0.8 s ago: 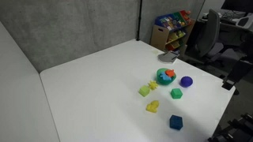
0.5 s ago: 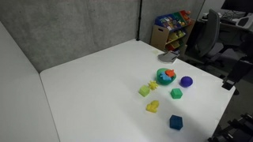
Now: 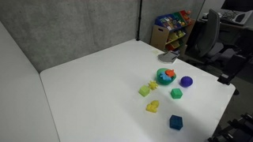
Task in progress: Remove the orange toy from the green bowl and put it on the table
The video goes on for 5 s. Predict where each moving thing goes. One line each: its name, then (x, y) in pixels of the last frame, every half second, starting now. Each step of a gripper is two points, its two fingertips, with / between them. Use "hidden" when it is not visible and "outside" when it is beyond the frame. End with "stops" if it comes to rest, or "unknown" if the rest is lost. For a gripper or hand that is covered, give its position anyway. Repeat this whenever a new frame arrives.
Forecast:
gripper: (232, 76)/(223, 83) (214, 66)/(202, 71) (190, 75)/(177, 80) (175, 85)/(164, 90) (173, 85)/(162, 90) (179, 80)/(168, 84) (182, 76)/(170, 78) (179, 72)/(168, 74) (178, 71)/(168, 72) (177, 71)/(169, 72) (174, 71)/(170, 71)

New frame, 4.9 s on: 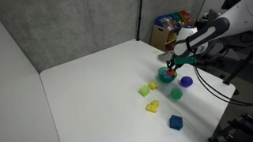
orange toy: (171, 72) (170, 72) (169, 71) (168, 71) (166, 71) (170, 85) (169, 94) (169, 97) (170, 99) stops
gripper: (174, 71)/(170, 71) (173, 70)/(171, 70) (171, 65)/(169, 66) (170, 63)/(168, 63) (170, 67)/(168, 68) (175, 82)/(173, 82) (174, 91)/(172, 92) (174, 93)/(172, 94) (175, 93)/(171, 96) (181, 91)/(171, 96) (187, 84)/(176, 88)

